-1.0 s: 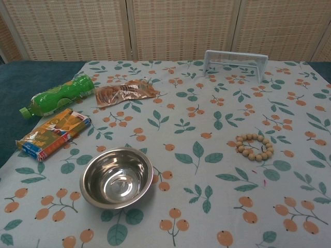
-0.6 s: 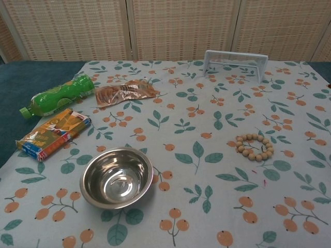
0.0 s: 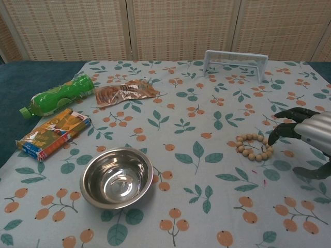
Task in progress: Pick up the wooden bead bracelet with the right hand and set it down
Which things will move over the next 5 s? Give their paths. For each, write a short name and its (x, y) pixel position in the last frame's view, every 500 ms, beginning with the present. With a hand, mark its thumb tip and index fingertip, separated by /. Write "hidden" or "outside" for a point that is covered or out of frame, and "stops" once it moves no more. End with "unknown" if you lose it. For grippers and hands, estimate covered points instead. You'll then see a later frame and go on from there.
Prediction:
wooden bead bracelet: (254, 147) (254, 147) (257, 152) (257, 151) (250, 151) (246, 132) (256, 132) (246, 139) (241, 142) (244, 143) (251, 142)
right robot hand: (293, 169)/(269, 144) (273, 168)/(257, 152) (265, 166)/(260, 159) (261, 164)/(258, 157) (248, 151)/(247, 145) (244, 122)/(246, 120) (253, 120)/(255, 121) (260, 109)/(235, 129) (255, 119)/(231, 131) (258, 121)/(242, 133) (262, 123)/(250, 132)

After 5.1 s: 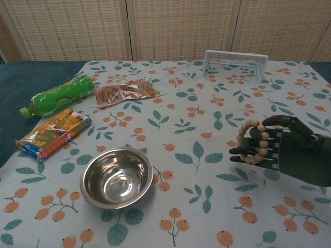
wooden bead bracelet: (252, 142) (251, 143) (249, 143) (247, 147) (245, 151) (243, 153) (241, 149) (244, 133) (242, 120) (234, 122) (234, 122)
right robot hand: (263, 123)/(252, 132) (260, 132)/(246, 129) (258, 131)/(240, 132) (255, 131)/(239, 138) (252, 131)/(242, 141) (249, 135)/(242, 143) (246, 135)/(239, 139) (247, 130)/(241, 132) (247, 127)/(240, 127) (249, 139)/(234, 121) (292, 122)/(268, 77)

